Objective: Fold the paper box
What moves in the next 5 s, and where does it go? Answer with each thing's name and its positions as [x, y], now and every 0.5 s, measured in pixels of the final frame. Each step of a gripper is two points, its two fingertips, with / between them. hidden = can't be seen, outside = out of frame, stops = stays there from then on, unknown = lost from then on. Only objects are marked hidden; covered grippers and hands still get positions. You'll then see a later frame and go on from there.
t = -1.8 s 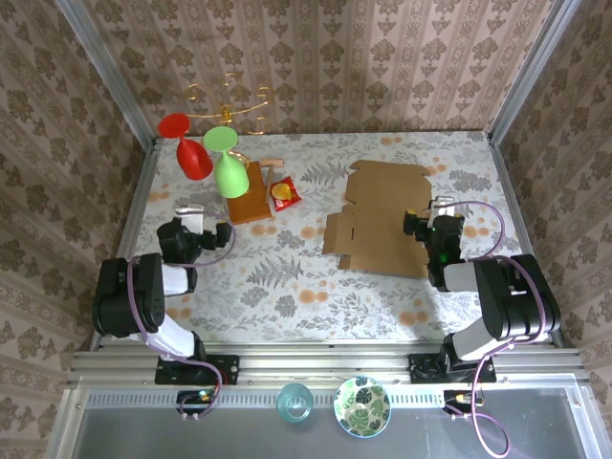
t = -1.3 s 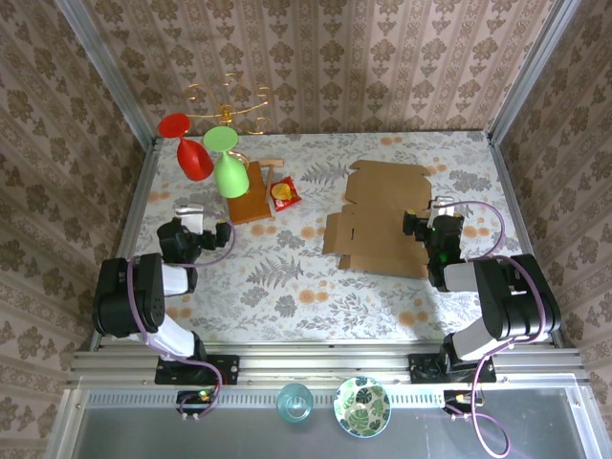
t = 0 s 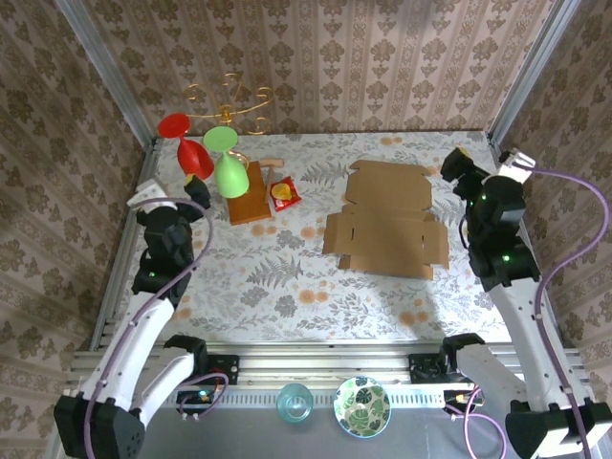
brown cardboard box: [385, 221] [385, 221] [386, 220] [395, 200] [403, 181] [393, 193] [380, 212] [376, 219] [374, 223] stops
robot's left gripper: [158, 197]/[192, 178] [241, 241]/[256, 231] [290, 255]/[300, 249] [302, 254]/[312, 248] [293, 211]/[305, 205] [284, 199]/[296, 193] [289, 170]/[303, 159] [332, 167]/[346, 157] [338, 183]/[351, 171] [340, 184]/[352, 173] [344, 176]/[350, 169]
robot's right gripper: [460, 151]/[495, 171] [402, 236]/[420, 260] [399, 266]/[404, 287] [400, 262]/[401, 265] [415, 195]/[415, 195] [445, 148]/[445, 148] [405, 162]/[405, 162] [400, 176]/[400, 177] [398, 173]/[398, 174] stops

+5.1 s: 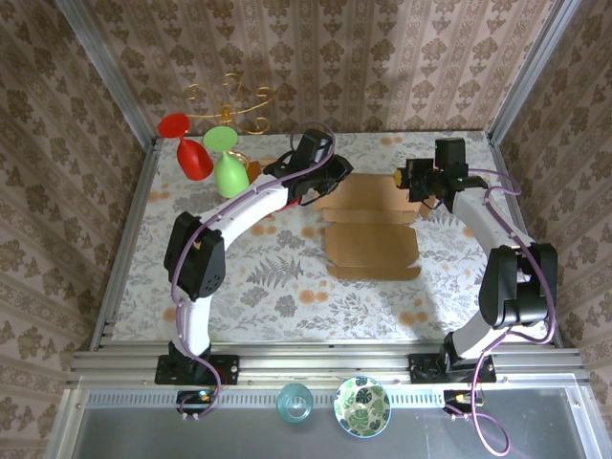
brown cardboard box: [372, 224] [374, 226] [374, 227] [378, 224] [381, 219] [381, 220] [381, 221] [382, 224] [383, 227] [383, 229] [386, 231]
robot's left gripper: [344, 176]/[349, 170] [343, 183]/[343, 182] [342, 183]/[343, 181] [305, 199]/[311, 195] [308, 227]/[310, 225] [323, 217]/[325, 215] [332, 213]/[335, 210] [337, 213]/[345, 208] [340, 218]/[348, 215] [339, 205]/[352, 203] [306, 201]/[311, 199]

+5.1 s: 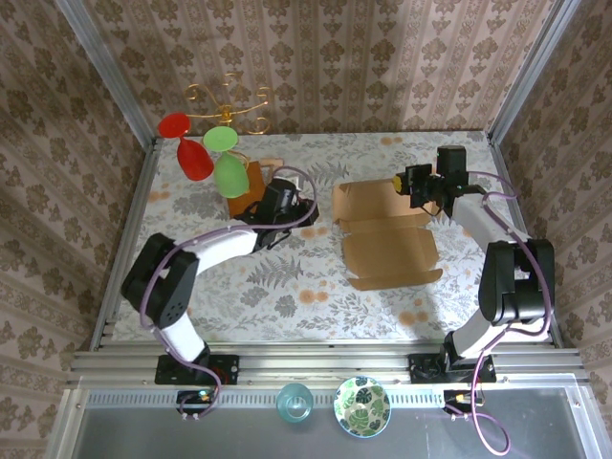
brown cardboard box: [387, 231] [391, 230] [397, 229] [398, 227] [399, 230] [399, 233] [396, 226] [395, 231] [399, 231] [395, 219] [395, 221]
robot's left gripper: [310, 208]/[315, 207] [327, 208]/[332, 209] [335, 210]/[341, 212] [343, 206]/[351, 211] [345, 209]/[354, 214] [344, 214]/[353, 220] [335, 205]/[347, 210] [325, 208]/[337, 212] [338, 213]/[347, 217] [323, 207]/[334, 212] [325, 207]/[330, 210]

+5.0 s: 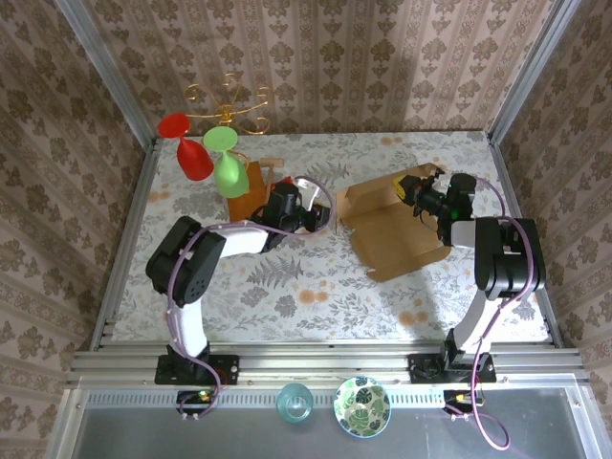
brown cardboard box: [395, 221] [401, 223] [404, 224] [404, 224] [404, 223] [402, 220] [400, 218] [397, 216] [392, 216] [384, 218] [370, 224]
robot's left gripper: [324, 207]/[330, 210] [339, 215]/[343, 219] [347, 217]/[351, 222] [351, 213]/[358, 219] [352, 211]/[359, 216] [355, 208]/[363, 212] [354, 201]/[361, 205] [352, 196]/[353, 196] [350, 193]/[350, 193] [346, 193]/[347, 193] [327, 198]/[328, 198]
robot's right gripper: [394, 181]/[394, 181] [394, 181]/[394, 181] [396, 181]/[396, 181] [396, 180]/[396, 181] [396, 180]/[396, 181] [397, 181]/[397, 181] [399, 179]/[399, 180] [396, 179]/[396, 179] [394, 180]/[394, 180] [391, 183]/[390, 186] [407, 154]/[412, 170]

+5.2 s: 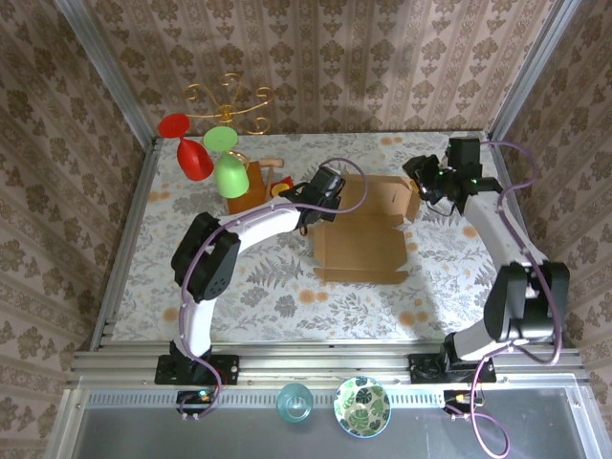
brown cardboard box: [364, 227] [362, 234] [359, 236] [360, 236] [360, 236] [358, 235] stops
robot's left gripper: [323, 201]/[324, 201] [320, 209]/[320, 210] [318, 209]/[319, 209] [318, 209]/[319, 209] [318, 209]/[319, 210] stops
robot's right gripper: [405, 169]/[412, 181] [398, 183]/[408, 195] [402, 213]/[411, 227] [391, 227]/[403, 241] [389, 222]/[398, 231] [378, 217]/[385, 224] [376, 219]/[384, 226] [403, 169]/[410, 180] [386, 175]/[392, 186] [388, 179]/[396, 190] [435, 208]/[437, 212]

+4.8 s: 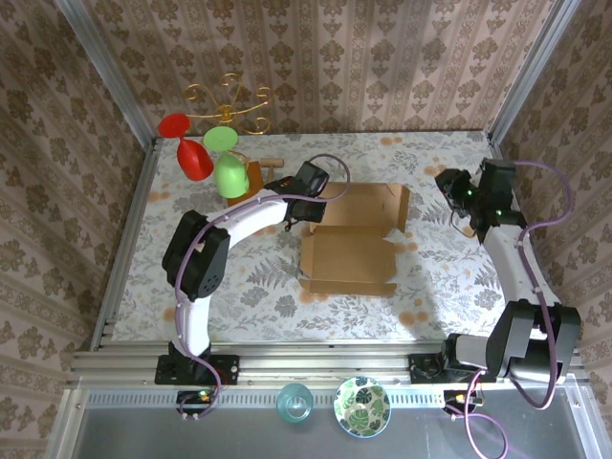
brown cardboard box: [354, 236] [353, 239] [350, 239] [346, 241] [344, 242] [343, 243] [341, 243] [347, 240] stops
robot's right gripper: [437, 177]/[442, 186] [412, 213]/[416, 218] [400, 209]/[403, 213] [390, 211]/[394, 213] [388, 213]/[392, 214] [386, 214]/[391, 215] [386, 215]/[390, 216] [385, 214]/[391, 216] [392, 208]/[398, 209] [397, 208]/[404, 210] [388, 211]/[397, 213]

